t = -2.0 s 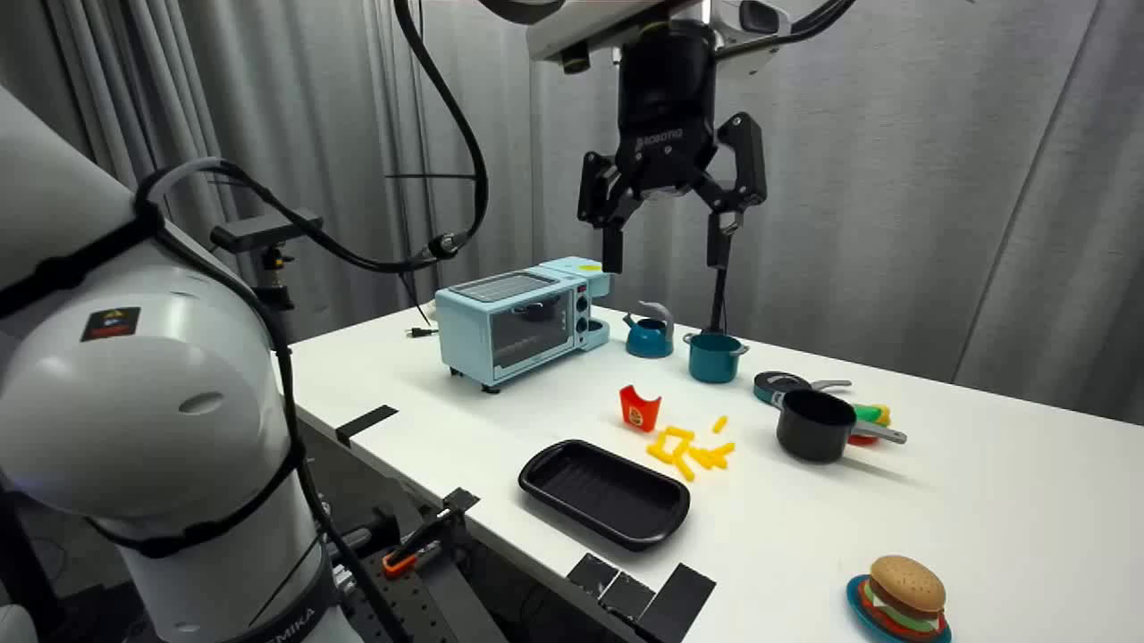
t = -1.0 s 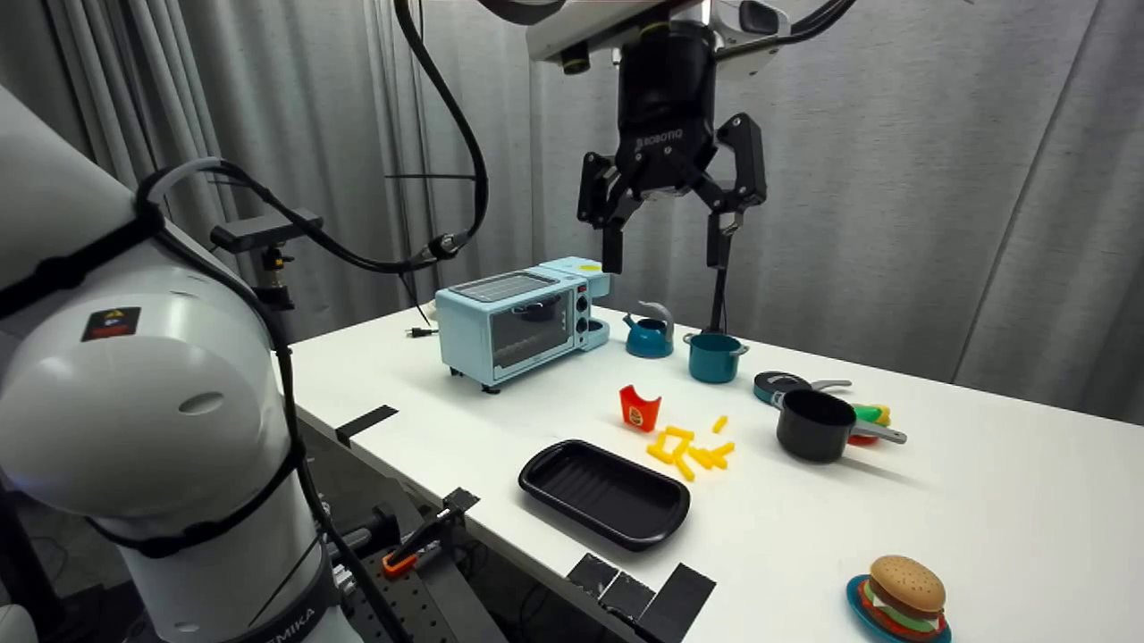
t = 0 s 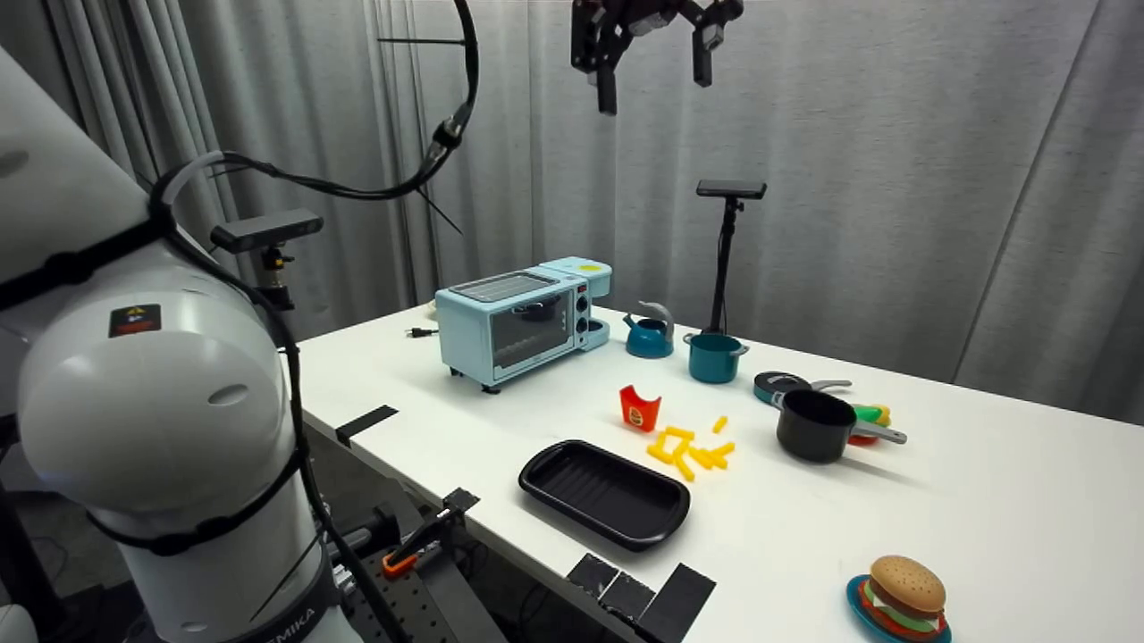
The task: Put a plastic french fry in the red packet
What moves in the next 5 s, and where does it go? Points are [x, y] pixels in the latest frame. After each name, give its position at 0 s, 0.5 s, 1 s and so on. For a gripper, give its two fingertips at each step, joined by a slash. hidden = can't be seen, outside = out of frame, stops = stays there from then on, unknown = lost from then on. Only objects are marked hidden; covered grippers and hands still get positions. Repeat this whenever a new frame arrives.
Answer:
gripper: [705, 81]/[617, 112] [712, 108]/[627, 133] [708, 213]/[640, 215] [695, 270]/[635, 264] [695, 270]/[636, 264] [716, 305]/[660, 297] [714, 361]/[663, 350] [715, 380]/[665, 367] [709, 394]/[659, 381] [689, 423]/[642, 409] [678, 441]/[632, 428]

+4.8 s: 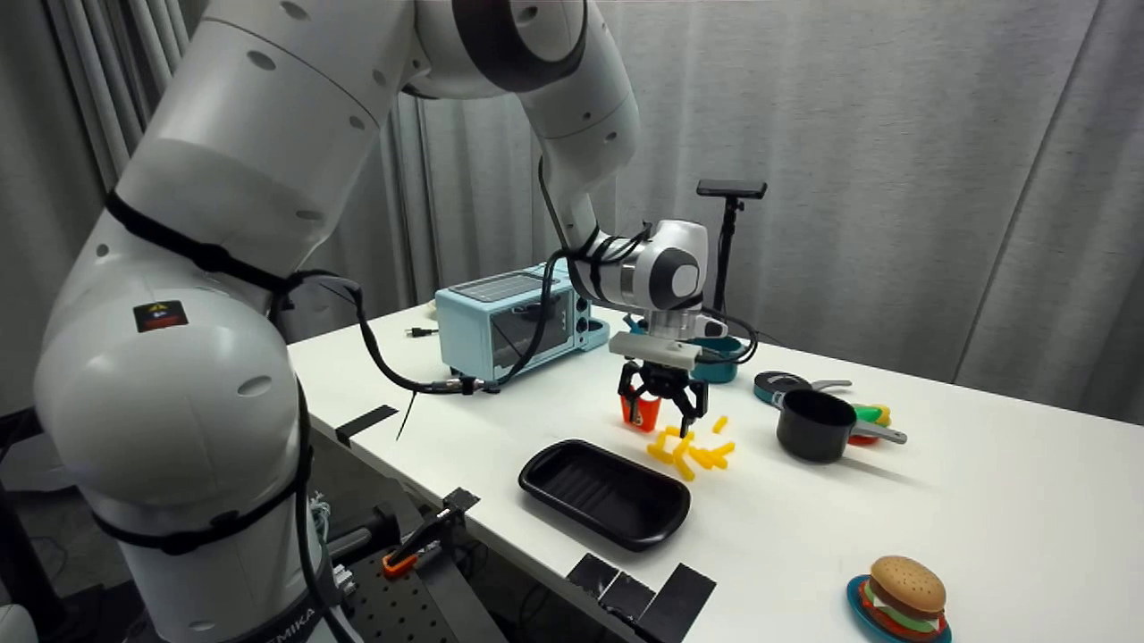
yellow plastic french fry: [660, 441] [660, 441] [660, 441] [660, 441] [658, 442] [665, 453] [669, 432] [671, 395] [685, 376] [694, 361] [687, 363]
gripper: [682, 436]/[635, 422] [678, 443]/[632, 431] [676, 438]/[631, 428] [670, 435]/[633, 427] [667, 438]/[655, 435] [674, 445]/[667, 443] [679, 433]/[671, 431] [685, 387]/[678, 386] [708, 365]/[701, 364] [698, 353]/[691, 352] [698, 354]/[691, 353]

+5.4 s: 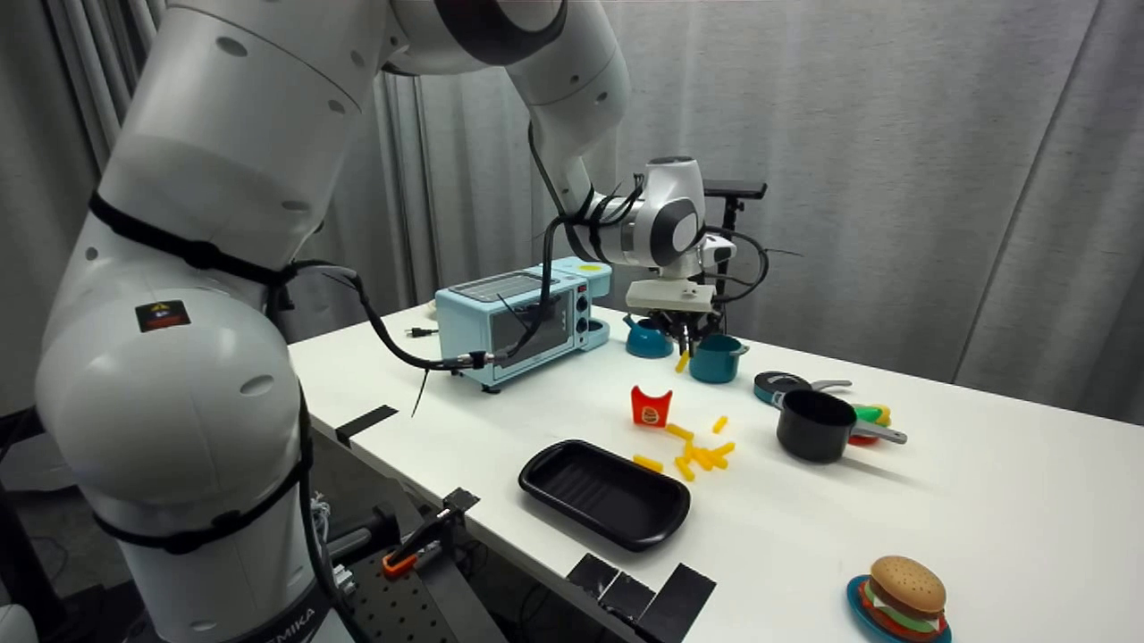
yellow plastic french fry: [683, 363] [661, 354] [653, 361] [647, 368] [649, 376] [651, 382] [654, 386] [653, 389] [652, 389] hidden hidden
gripper: [692, 354]/[685, 353] [670, 348]/[663, 347] [663, 350]/[656, 349] [654, 361]/[647, 360] [652, 368]/[646, 367] [659, 375]/[653, 374] [662, 378]/[656, 377] [661, 381]/[654, 380] [665, 381]/[651, 379] [676, 379]/[639, 374] [679, 373]/[636, 368]

